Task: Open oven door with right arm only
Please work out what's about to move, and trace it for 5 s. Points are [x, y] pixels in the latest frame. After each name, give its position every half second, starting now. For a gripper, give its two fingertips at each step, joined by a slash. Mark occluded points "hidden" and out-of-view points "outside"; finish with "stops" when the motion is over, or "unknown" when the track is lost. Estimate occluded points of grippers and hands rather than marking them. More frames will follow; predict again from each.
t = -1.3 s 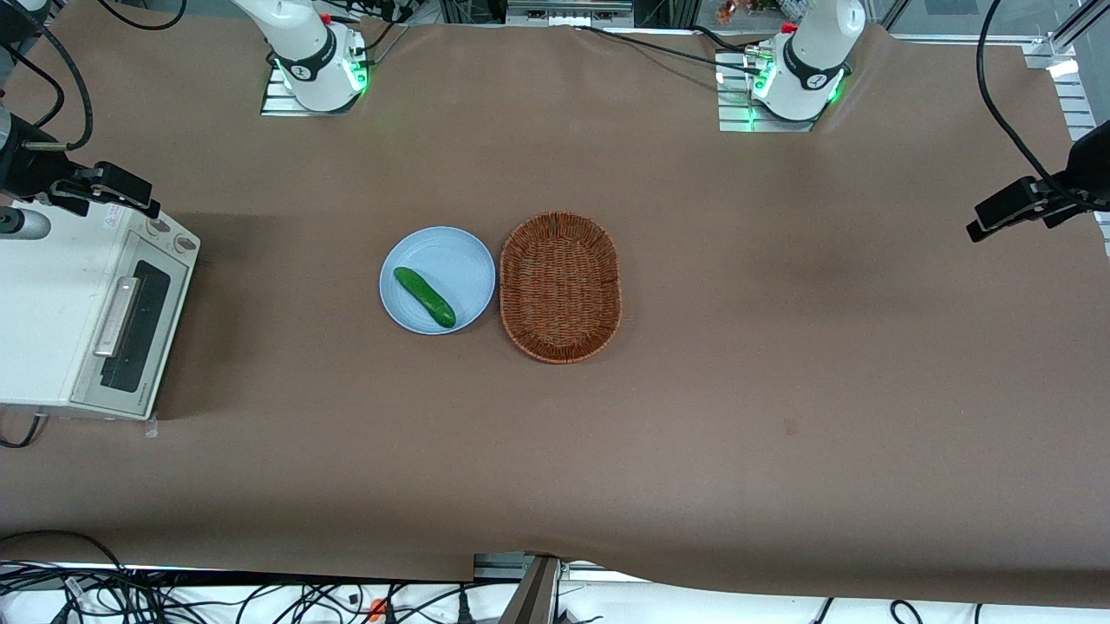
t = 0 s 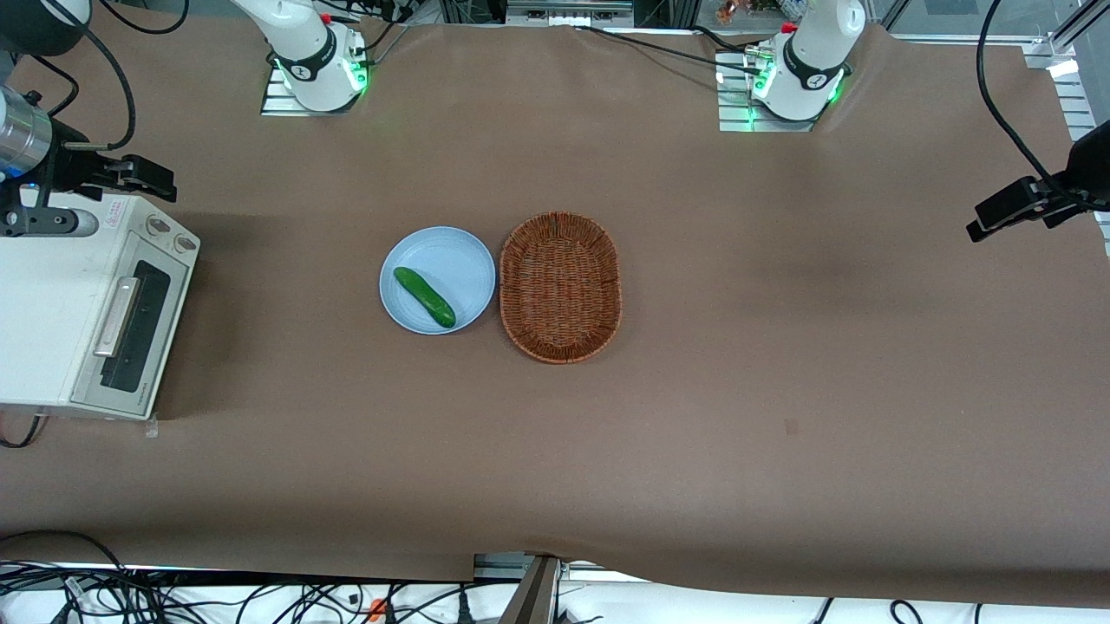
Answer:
oven door with glass window: [132, 326] [132, 326] [132, 326] [132, 326] [132, 326] [133, 326] [136, 326] [158, 330] [182, 334] [205, 338] [210, 342]
gripper: [104, 196]/[171, 197] [104, 238]/[153, 239] [116, 292]/[117, 292] [118, 317]/[119, 318] [108, 319]/[108, 319] [111, 321]/[112, 321] [130, 324]/[131, 324] [173, 333]/[174, 334] [215, 344]/[216, 344] [246, 355]/[247, 355] [255, 357]/[255, 357]

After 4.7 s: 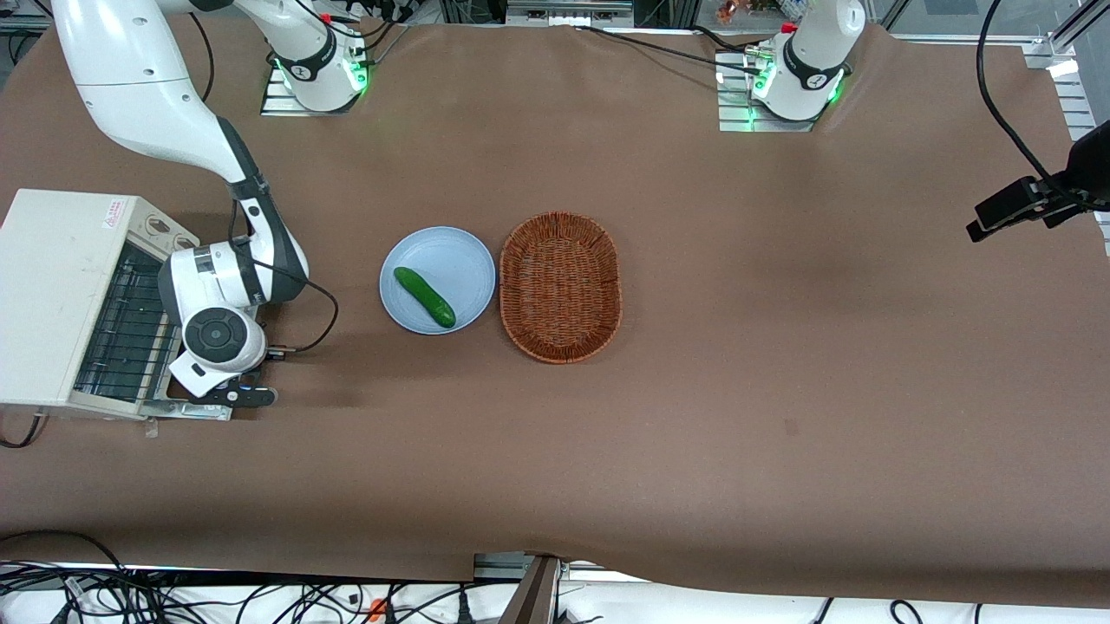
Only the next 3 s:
gripper: [250, 356]/[251, 356] [258, 353]/[259, 353] [269, 338]/[279, 339] [131, 297]/[186, 296] [41, 226]/[111, 224] [77, 227]/[142, 226] [85, 212]/[150, 210]

